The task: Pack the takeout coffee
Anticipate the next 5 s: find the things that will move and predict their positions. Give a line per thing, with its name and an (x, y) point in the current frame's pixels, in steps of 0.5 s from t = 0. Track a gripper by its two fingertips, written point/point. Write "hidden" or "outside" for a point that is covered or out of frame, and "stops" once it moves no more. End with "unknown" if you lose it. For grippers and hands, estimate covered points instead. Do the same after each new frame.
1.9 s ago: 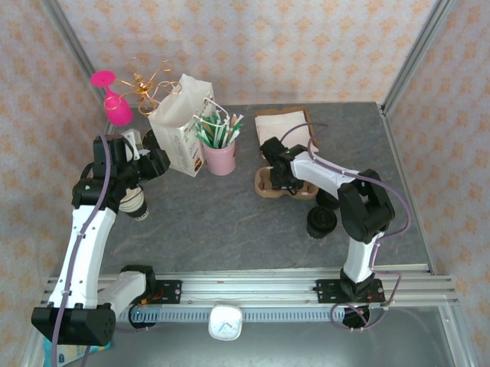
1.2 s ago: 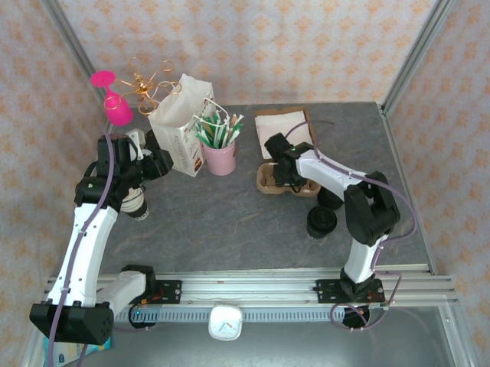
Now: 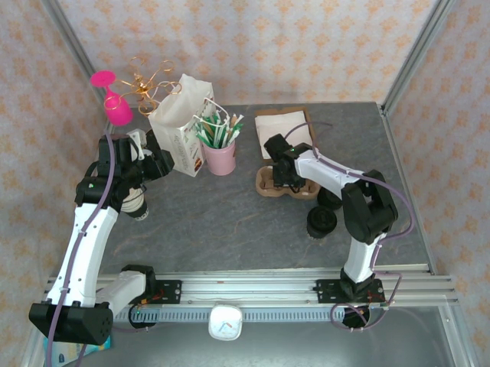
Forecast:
white paper bag: (183, 125) (183, 125) (183, 125) (183, 125) (183, 125) (183, 126) (181, 131) (173, 149) (182, 165) (191, 180) (201, 184)
brown cardboard cup carrier: (288, 182) (288, 181) (289, 178) (289, 171) (289, 170) (289, 170) (289, 170) (289, 169) (289, 169) (289, 168) (291, 178)
robot's left gripper: (153, 165)/(169, 158) (153, 164)/(169, 158) (150, 159)/(166, 153) (144, 147)/(159, 135) (156, 137)/(169, 122) (160, 130)/(166, 123) (157, 131)/(157, 131) (147, 146)/(147, 145) (139, 166)/(139, 165) (152, 180)/(152, 179) (173, 178)/(174, 178)
robot's right gripper: (282, 182)/(294, 182) (282, 181)/(294, 180) (284, 176)/(295, 176) (286, 167)/(297, 167) (286, 166)/(297, 166) (286, 165)/(297, 165) (286, 166)/(297, 165) (285, 165)/(296, 165) (284, 167)/(296, 166) (285, 165)/(297, 164) (288, 155)/(300, 155)

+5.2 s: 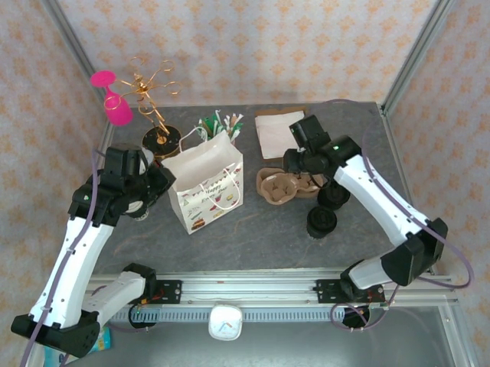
brown cardboard cup carrier: (292, 184) (292, 184) (291, 184) (290, 180) (286, 169) (281, 156) (262, 139) (230, 146) (208, 155) (204, 166) (205, 172)
robot's left gripper: (173, 178)/(173, 178) (172, 180)/(173, 180) (167, 182)/(171, 179) (163, 181)/(169, 176) (161, 183)/(168, 179) (161, 183)/(168, 179) (162, 183)/(168, 179) (163, 182)/(167, 179) (165, 182)/(168, 180) stops
robot's right gripper: (289, 164)/(302, 164) (285, 182)/(303, 180) (285, 185)/(297, 184) (284, 181)/(294, 180) (280, 164)/(291, 164) (278, 156)/(288, 156) (260, 132)/(271, 132) (224, 144)/(234, 143) (203, 151)/(213, 150) (202, 158)/(212, 157) (208, 164)/(218, 163)

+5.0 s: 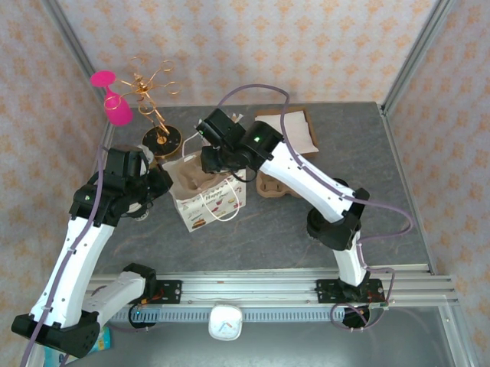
brown cardboard cup carrier: (205, 172) (206, 177) (207, 181) (207, 186) (207, 185) (207, 188) (209, 193) (210, 197) (212, 201) stops
robot's right gripper: (208, 164)/(218, 163) (205, 170)/(214, 168) (207, 183)/(216, 181) (207, 189)/(216, 187) (206, 186)/(215, 185) (205, 189)/(214, 188) (207, 193)/(216, 192) (205, 193)/(218, 191) (198, 192)/(216, 189) (195, 194)/(217, 190) (197, 192)/(223, 187)

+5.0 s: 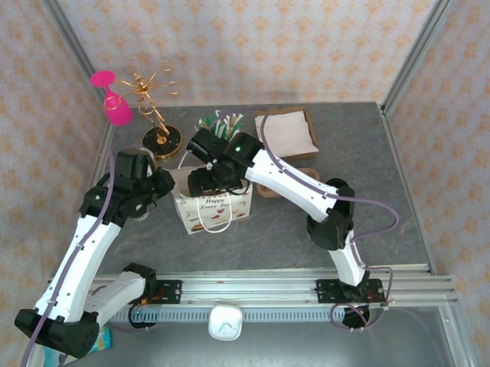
white paper bag: (211, 195) (210, 193) (209, 191) (209, 190) (209, 188) (209, 188) (211, 189) (218, 190) (214, 183) stops
robot's left gripper: (166, 182)/(169, 180) (150, 175)/(167, 168) (171, 158)/(192, 161) (187, 151)/(210, 163) (197, 149)/(213, 158) (200, 152)/(205, 154) (196, 162)/(197, 162) (194, 168)/(194, 167) (184, 170)/(194, 163) (176, 168)/(196, 160) (174, 169)/(195, 163)
robot's right gripper: (197, 192)/(223, 187) (202, 186)/(230, 181) (206, 175)/(235, 172) (232, 172)/(261, 171) (237, 175)/(266, 175) (243, 175)/(272, 176) (249, 173)/(280, 175) (261, 175)/(293, 178) (294, 185)/(325, 193) (314, 212)/(344, 222) (309, 212)/(337, 221)

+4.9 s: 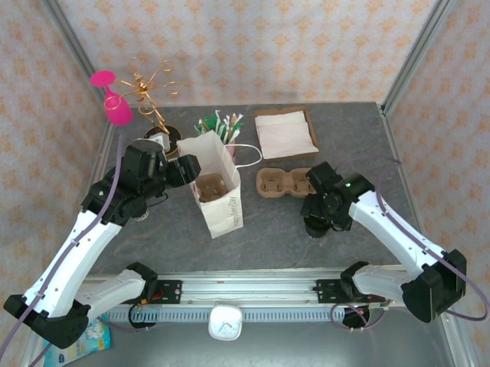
white paper bag: (214, 183) (214, 183) (214, 183) (214, 183) (214, 183) (214, 183) (211, 183) (212, 183) (205, 182) (195, 180) (187, 179)
brown cardboard cup carrier: (215, 196) (215, 196) (215, 196) (215, 196) (215, 196) (215, 196) (213, 196) (213, 196) (204, 194) (192, 191) (183, 188)
black lidded coffee cup: (318, 222) (320, 223) (321, 224) (321, 223) (319, 220) (318, 218) (307, 213) (289, 212) (275, 210) (264, 208) (252, 204)
robot's left gripper: (175, 169)/(195, 163) (173, 169)/(194, 162) (171, 168)/(193, 162) (170, 168)/(192, 161) (170, 168)/(192, 161) (167, 170)/(189, 163) (172, 175)/(189, 169) (171, 164)/(189, 158) (172, 161)/(189, 156) (169, 151)/(171, 151) (156, 148)/(157, 147)
robot's right gripper: (310, 213)/(338, 222) (311, 210)/(339, 219) (309, 213)/(338, 220) (310, 216)/(335, 222) (312, 217)/(333, 221) (312, 213)/(332, 217) (302, 204)/(322, 206) (283, 205)/(302, 205) (273, 201)/(292, 201) (265, 199)/(284, 198) (248, 200)/(268, 197)

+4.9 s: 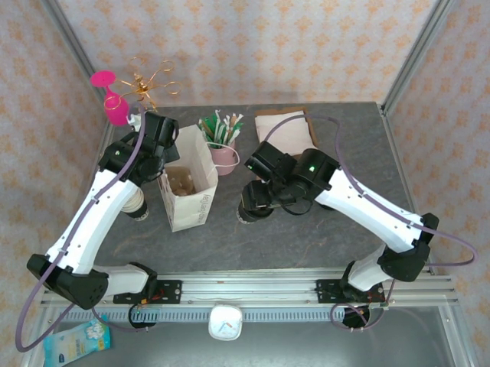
white paper bag: (187, 178) (185, 178) (182, 176) (188, 175) (199, 174) (217, 187) (228, 199) stops
brown cardboard cup carrier: (183, 189) (180, 187) (177, 185) (183, 184) (195, 185) (216, 197) (226, 208) (226, 210) (228, 211) stops
black lidded coffee cup: (254, 206) (243, 192) (234, 179) (226, 174) (216, 173) (220, 186) (226, 194) (226, 203) (228, 207) (230, 210) (232, 212)
robot's left gripper: (158, 147)/(158, 147) (153, 147)/(153, 147) (152, 142)/(152, 142) (160, 143)/(161, 143) (169, 142)/(170, 142) (188, 156)/(189, 156) (197, 168)/(197, 168) (194, 168)/(194, 167) (195, 173)/(195, 173) stops
robot's right gripper: (250, 201)/(270, 199) (241, 187)/(260, 184) (231, 173)/(251, 170) (225, 166)/(245, 163) (215, 166)/(235, 163) (217, 183)/(236, 179) (222, 191)/(241, 187) (218, 201)/(238, 197) (220, 210)/(239, 206) (223, 216)/(242, 212) (226, 219)/(244, 215)

